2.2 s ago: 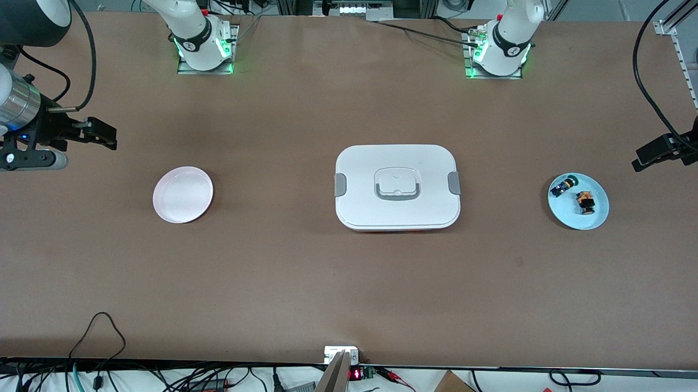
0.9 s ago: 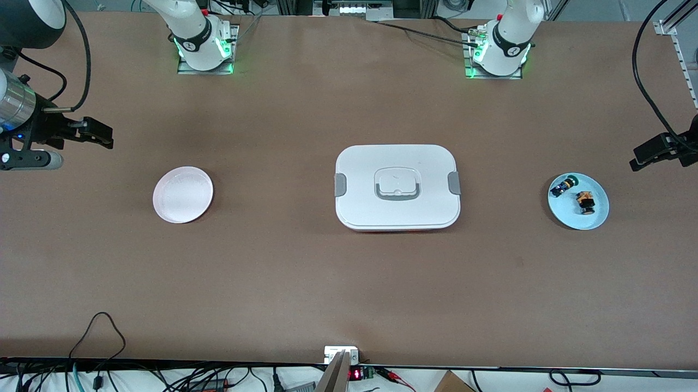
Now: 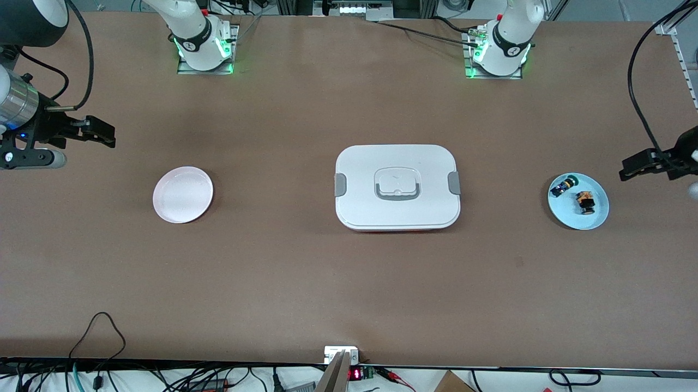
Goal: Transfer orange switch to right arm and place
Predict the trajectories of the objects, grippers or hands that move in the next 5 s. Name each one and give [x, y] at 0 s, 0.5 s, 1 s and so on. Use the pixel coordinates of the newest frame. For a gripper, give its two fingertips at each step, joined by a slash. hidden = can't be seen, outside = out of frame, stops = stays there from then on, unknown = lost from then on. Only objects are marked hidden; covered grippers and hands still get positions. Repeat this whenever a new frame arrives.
robot's left gripper: [621, 177]/[666, 177] [584, 179]/[619, 197] [592, 176]/[616, 202] [593, 177]/[602, 205] [586, 180]/[592, 207] [589, 183]/[595, 210] [594, 188]/[597, 215] [591, 189]/[591, 216] [587, 190]/[587, 217] stops

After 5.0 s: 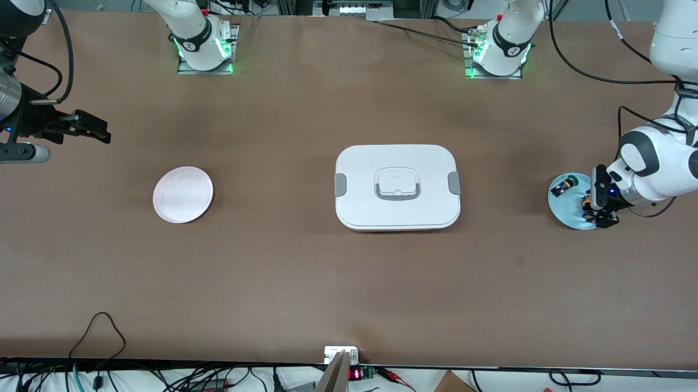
orange and black switch: [589, 207] [590, 207] [593, 209] [552, 202] [475, 184] [399, 161] [336, 145] [305, 150] [280, 155] [273, 160] [280, 170]
robot's left gripper: [588, 195]/[588, 221] [589, 201]/[589, 221] [594, 201]/[598, 222] [553, 194]/[559, 217] [471, 172]/[473, 197] [386, 138]/[384, 167] [330, 128]/[331, 158] [304, 133]/[306, 164] [269, 136]/[273, 166] [268, 143]/[272, 174] [274, 152]/[279, 183]
robot's right gripper: [63, 139]/[106, 139] [63, 139]/[106, 139] [75, 141]/[118, 139] [108, 146]/[145, 141] [159, 145]/[185, 137] [194, 142]/[201, 141] [215, 145]/[210, 148] [232, 140]/[231, 151] [256, 131]/[257, 144] [256, 131]/[257, 147] [255, 141]/[251, 159]

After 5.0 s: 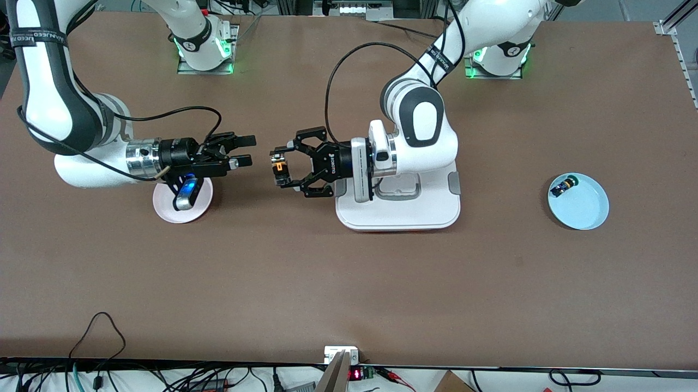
orange and black switch: [280, 170] [279, 169] [273, 166] [267, 165] [267, 166] [267, 166] [267, 166] [266, 166] [259, 167] [251, 168] [241, 166]
robot's left gripper: [274, 153]/[280, 183] [274, 153]/[279, 184] [262, 145]/[266, 176] [262, 148]/[267, 178] [262, 149]/[267, 179] [261, 149]/[266, 179] [261, 149]/[266, 179] [261, 149]/[266, 179] [267, 150]/[275, 190] [360, 206]/[372, 240] [480, 228]/[499, 256]
robot's right gripper: [255, 141]/[251, 159] [255, 147]/[251, 165] [260, 152]/[257, 171] [265, 151]/[263, 170] [268, 153]/[267, 172] [270, 156]/[269, 170] [272, 156]/[271, 162] [272, 156]/[271, 162] [264, 160]/[262, 165] [256, 160]/[253, 165] [247, 159]/[246, 162]

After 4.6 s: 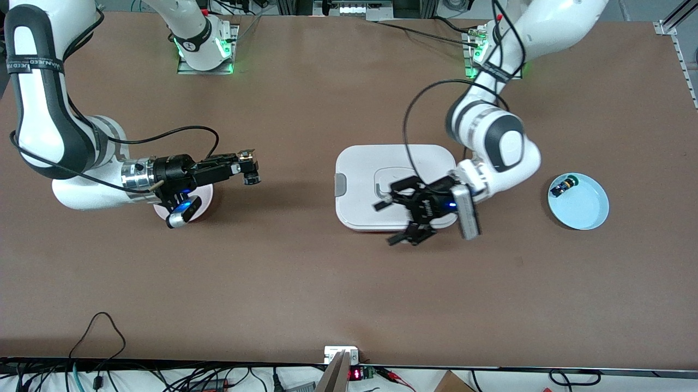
orange and black switch: [250, 168] [239, 166] [225, 162] [211, 162] [193, 173] [173, 188] [169, 197] [173, 199] [179, 196] [184, 193] [190, 188]
robot's left gripper: [375, 211]/[387, 243] [494, 225]/[514, 254] [560, 183]/[588, 206] [587, 146]/[626, 154] [592, 139]/[632, 138] [592, 139]/[632, 135] [598, 142]/[640, 138] [600, 149]/[643, 145] [604, 154]/[648, 150] stops
robot's right gripper: [255, 159]/[252, 164] [245, 159]/[244, 161] [227, 158]/[232, 156] [206, 158]/[215, 153] [178, 169]/[188, 158] [158, 191]/[166, 178] [157, 202]/[162, 189] [164, 207]/[168, 194] [169, 205]/[171, 193] [175, 200]/[177, 189] [182, 196]/[183, 184]

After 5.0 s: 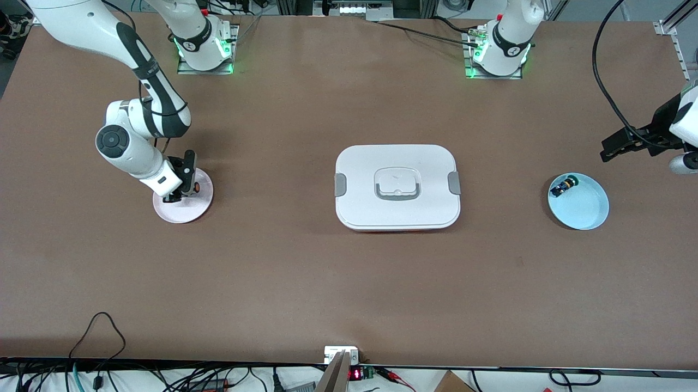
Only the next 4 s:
robot's right gripper: [182, 196]/[184, 184] [172, 201]/[177, 183] [154, 212]/[168, 185] [141, 204]/[164, 182] [138, 180]/[165, 167] [104, 156]/[139, 150] [48, 157]/[91, 154] [54, 157]/[96, 157] [49, 143]/[91, 143]

